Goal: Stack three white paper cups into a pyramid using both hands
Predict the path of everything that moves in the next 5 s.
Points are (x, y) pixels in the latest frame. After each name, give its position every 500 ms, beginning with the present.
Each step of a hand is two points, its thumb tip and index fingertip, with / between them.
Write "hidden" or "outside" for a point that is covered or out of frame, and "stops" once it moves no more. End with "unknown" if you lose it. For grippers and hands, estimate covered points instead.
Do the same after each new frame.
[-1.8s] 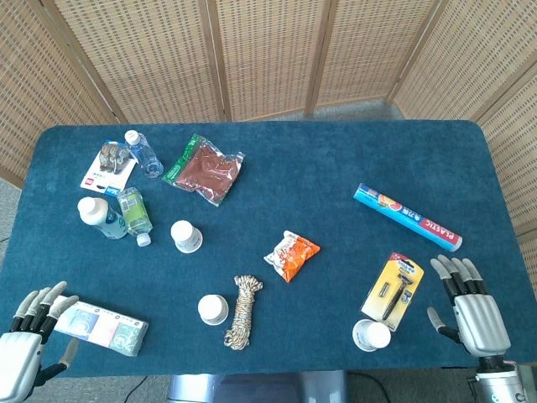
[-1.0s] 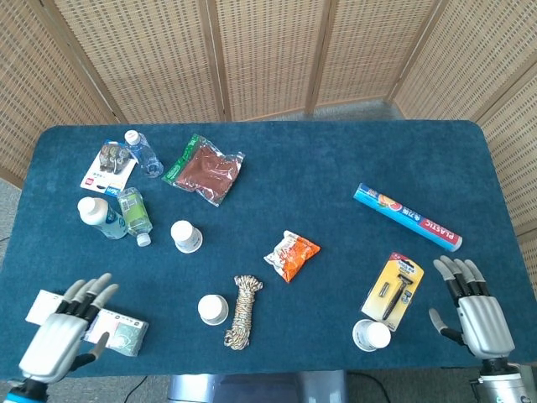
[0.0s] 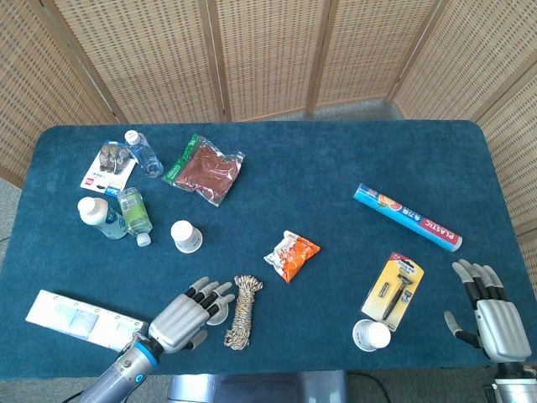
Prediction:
white paper cup: (213, 309) (213, 309) (210, 311) (207, 303) (213, 272) (235, 242) (255, 221) (270, 213) (278, 213) stops
left robot hand: (206, 332)/(234, 296) (209, 329)/(235, 293) (215, 326)/(230, 302) (213, 317)/(226, 297) (216, 286)/(233, 263) (238, 254)/(254, 231) (258, 232)/(271, 211) (273, 223)/(284, 203) (280, 224)/(292, 202) (281, 224)/(297, 189) (278, 222)/(300, 176)
right robot hand: (446, 311)/(453, 264) (452, 314)/(461, 265) (454, 315)/(463, 266) (452, 315)/(461, 266) (454, 316)/(464, 267) (462, 320)/(474, 271) (467, 323)/(480, 274) (473, 326)/(488, 277) (477, 328)/(494, 279) (478, 330)/(497, 280) (474, 327)/(487, 277)

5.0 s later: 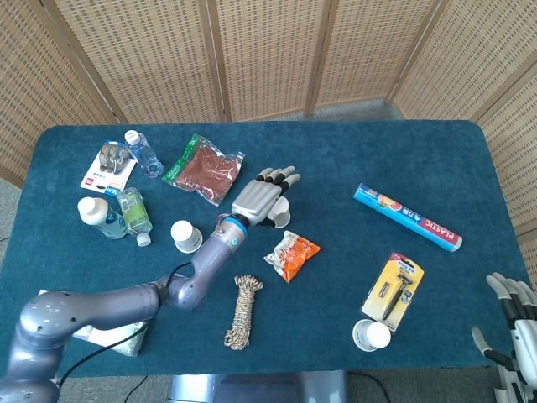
white paper cup: (371, 335) (371, 335) (371, 335) (371, 335) (371, 335) (371, 335) (361, 320) (346, 302) (323, 279) (305, 253) (294, 233)
left robot hand: (278, 222)/(300, 176) (243, 222)/(261, 175) (195, 236)/(206, 186) (156, 248)/(160, 195) (144, 250)/(145, 197) (129, 252)/(127, 200) (125, 252)/(121, 200) (120, 257)/(116, 205) (114, 270)/(112, 217) (110, 279)/(107, 225) (105, 282)/(101, 229)
right robot hand: (474, 327)/(487, 277) (433, 322)/(426, 271) (415, 338)/(395, 290) (398, 352)/(368, 308) (390, 355)/(358, 317) (381, 348)/(358, 325) (372, 333)/(350, 309) (357, 314)/(337, 290) (334, 289)/(314, 266) (316, 261)/(297, 239) (304, 241)/(284, 220)

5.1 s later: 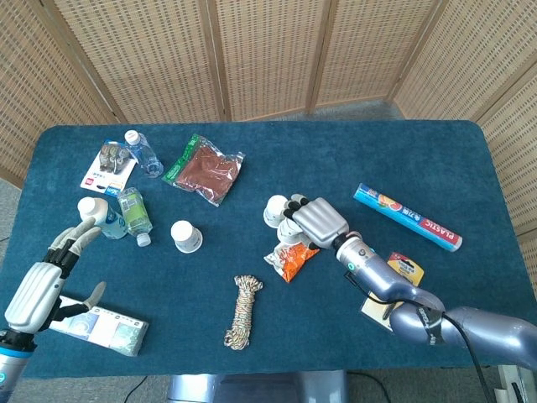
white paper cup: (292, 230) (300, 219) (301, 214) stops
left robot hand: (104, 282)/(100, 229) (102, 283)/(97, 230) (98, 285)/(92, 232) (96, 287)/(89, 234) (94, 289)/(89, 235) (98, 289)/(95, 236) (115, 289)/(121, 238) (139, 282)/(153, 237) (146, 277)/(162, 234) (147, 271)/(163, 229) (159, 263)/(176, 222)
right robot hand: (301, 238)/(282, 217) (307, 226)/(289, 206) (307, 220)/(289, 202) (306, 220)/(289, 201) (307, 221)/(289, 199) (314, 219)/(295, 192) (334, 220)/(315, 188) (358, 223)/(341, 186) (380, 244)/(366, 203) (384, 255)/(371, 214) (385, 260)/(372, 218)

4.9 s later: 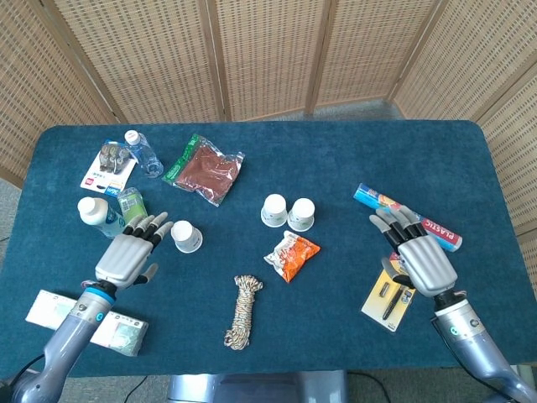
white paper cup: (186, 236) (186, 236) (186, 236) (186, 237) (191, 236) (208, 223) (242, 207) (273, 199) (289, 199) (292, 198) (294, 198)
left robot hand: (156, 264)/(173, 223) (169, 256)/(186, 217) (180, 253)/(195, 219) (187, 249)/(198, 225) (191, 244)/(199, 226) (206, 231)/(215, 212) (241, 214)/(252, 196) (274, 207)/(286, 189) (291, 209)/(303, 191) (295, 212)/(308, 194) (297, 214)/(312, 193)
right robot hand: (383, 259)/(370, 217) (393, 265)/(380, 223) (400, 267)/(390, 225) (406, 269)/(397, 226) (409, 269)/(401, 227) (412, 274)/(403, 231) (416, 278)/(409, 235) (425, 279)/(420, 235) (433, 279)/(429, 234) (437, 279)/(434, 234) (439, 280)/(436, 233)

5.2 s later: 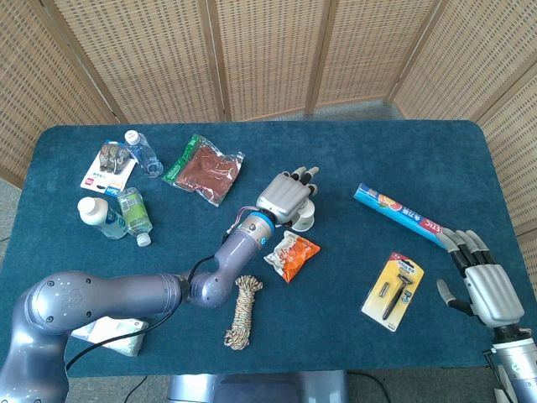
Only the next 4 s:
left robot hand: (298, 215)/(315, 191) (296, 216)/(313, 196) (296, 218)/(313, 196) (293, 220)/(316, 188) (278, 218)/(303, 178) (230, 231)/(251, 184) (139, 273)/(153, 221) (47, 330)/(39, 277) (47, 332)/(36, 280)
right robot hand: (440, 280)/(437, 233) (440, 280)/(439, 234) (439, 280)/(438, 234) (440, 280)/(439, 233) (442, 272)/(440, 226) (444, 264)/(443, 218) (443, 263)/(442, 216) (456, 276)/(459, 229) (452, 284)/(455, 238)

